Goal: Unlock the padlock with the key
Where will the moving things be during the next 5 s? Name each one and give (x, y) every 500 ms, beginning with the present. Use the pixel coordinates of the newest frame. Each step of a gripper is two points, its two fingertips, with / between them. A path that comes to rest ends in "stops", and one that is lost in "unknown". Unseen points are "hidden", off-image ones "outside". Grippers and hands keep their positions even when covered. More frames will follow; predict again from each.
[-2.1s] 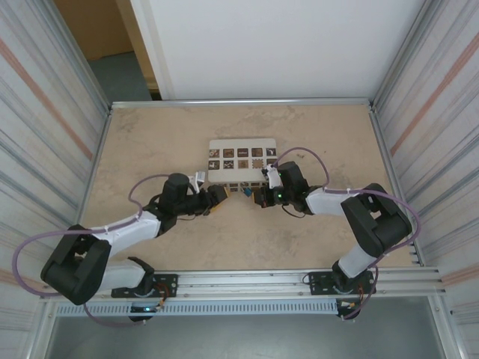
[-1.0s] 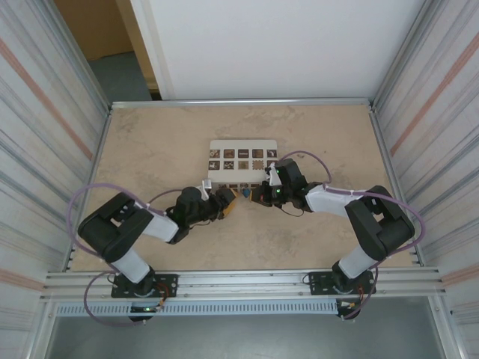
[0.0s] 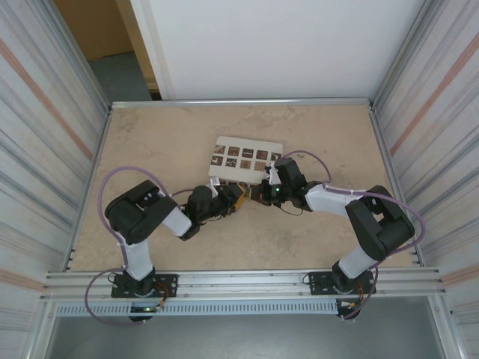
robot's right gripper: (249, 196)/(249, 196) (249, 196)/(249, 196) (249, 192)/(253, 194) (252, 192)/(268, 187) (250, 216)/(266, 192) (247, 220)/(256, 197) (247, 208)/(252, 196) (244, 207)/(247, 198) (242, 203)/(243, 198) stops

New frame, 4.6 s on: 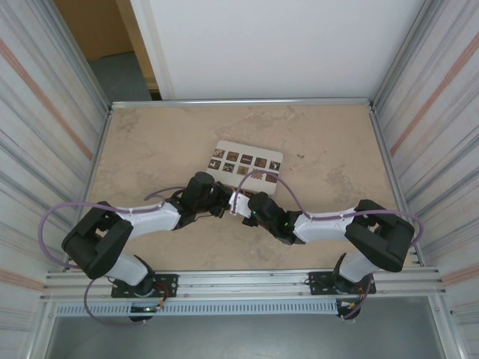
white tin box with picture squares: (244, 171) (244, 171) (244, 169) (244, 168) (250, 167) (261, 165) stops
small blue padlock: hidden hidden hidden (241, 193) (252, 192) (271, 191) (272, 194) (269, 194) (267, 194) stops
robot's left gripper: (238, 197)/(238, 197) (238, 197)/(238, 196) (237, 196)/(238, 195) (240, 194)/(240, 193) (238, 199)/(242, 192) (216, 178)/(224, 172) (202, 180)/(214, 175) (192, 177)/(205, 169) (203, 178)/(215, 170) (226, 167)/(235, 161) (231, 178)/(240, 173)
robot's right gripper: (242, 201)/(243, 199) (241, 200)/(243, 198) (241, 198)/(243, 197) (244, 197)/(245, 196) (255, 199)/(256, 199) (272, 199)/(272, 199) (271, 205)/(272, 205) (277, 205)/(284, 208) (276, 191)/(292, 197) (273, 182)/(288, 188) (270, 176)/(286, 180)

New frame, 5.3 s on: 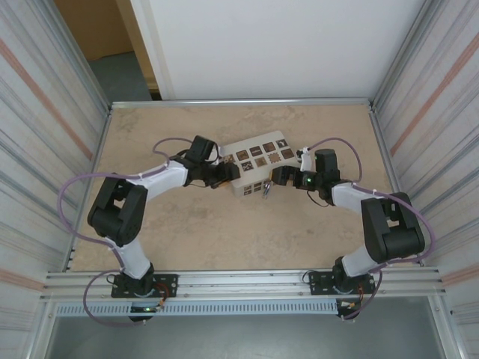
small blue padlock: (266, 188) (266, 188) (266, 188) (265, 188) (265, 188) (264, 188) (263, 188) (265, 192) (267, 195) (269, 198) (272, 199)
robot's left gripper: (230, 182)/(240, 177) (230, 176)/(239, 172) (248, 168)/(254, 166) (246, 175)/(252, 173) (246, 175)/(252, 173) (246, 175)/(252, 173) (246, 175)/(251, 173) (246, 176)/(251, 174) (245, 176)/(250, 174) (245, 176)/(250, 175) (247, 179)/(252, 178)
robot's right gripper: (270, 174)/(286, 176) (275, 185)/(287, 185) (268, 185)/(279, 186) (263, 183)/(275, 184) (260, 185)/(271, 185) (258, 185)/(268, 185) (258, 185)/(266, 185) (260, 188)/(265, 188) (263, 189)/(266, 189) (266, 190)/(267, 190) (270, 192)/(270, 192)

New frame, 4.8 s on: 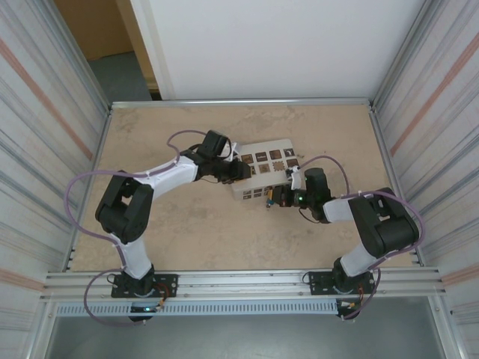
white tin box with picture squares: (263, 168) (263, 167) (261, 165) (257, 163) stops
small blue padlock: (270, 200) (274, 197) (276, 193) (280, 184) (286, 178) (290, 184) (293, 190) (289, 210) (285, 224) (282, 231) (281, 235)
small silver key: (268, 206) (271, 202) (272, 197) (275, 187) (282, 181) (286, 188) (291, 195) (289, 216) (285, 231) (281, 239) (281, 242)
robot's left gripper: (246, 179)/(251, 177) (251, 182)/(255, 181) (252, 182)/(257, 181) (252, 182)/(256, 181) (251, 182)/(257, 180) (244, 187)/(251, 185) (226, 183)/(237, 182) (196, 182)/(212, 181) (176, 188)/(198, 184) (171, 191)/(193, 185) (168, 191)/(192, 184)
robot's right gripper: (269, 193)/(269, 193) (275, 189)/(275, 189) (277, 185)/(277, 185) (285, 169)/(285, 169) (288, 167)/(288, 167) (294, 169)/(294, 169) (296, 179)/(296, 179) (288, 201)/(288, 201) (281, 218)/(282, 218) (279, 225)/(279, 225) (277, 229)/(277, 229)

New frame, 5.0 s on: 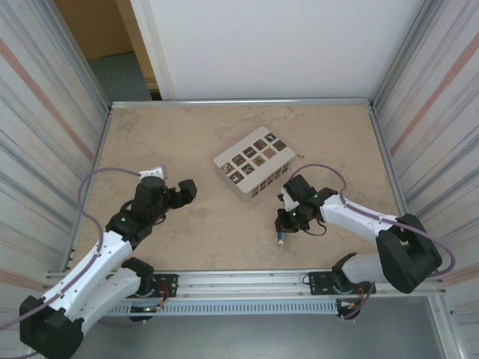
robot's left gripper: (169, 191)/(192, 184) (167, 192)/(190, 185) (167, 193)/(190, 186) (166, 193)/(189, 187) (165, 193)/(188, 186) (152, 193)/(174, 182) (134, 189)/(158, 176) (120, 181)/(147, 171) (126, 174)/(154, 168) (134, 172)/(161, 170) (140, 170)/(166, 170)
robot's right gripper: (277, 229)/(277, 229) (275, 232)/(275, 232) (271, 231)/(272, 232) (269, 232)/(275, 232) (268, 229)/(279, 229) (279, 211)/(297, 214) (299, 191)/(321, 195) (326, 178)/(351, 183) (331, 173)/(356, 179) (326, 167)/(351, 172) (324, 169)/(348, 173)

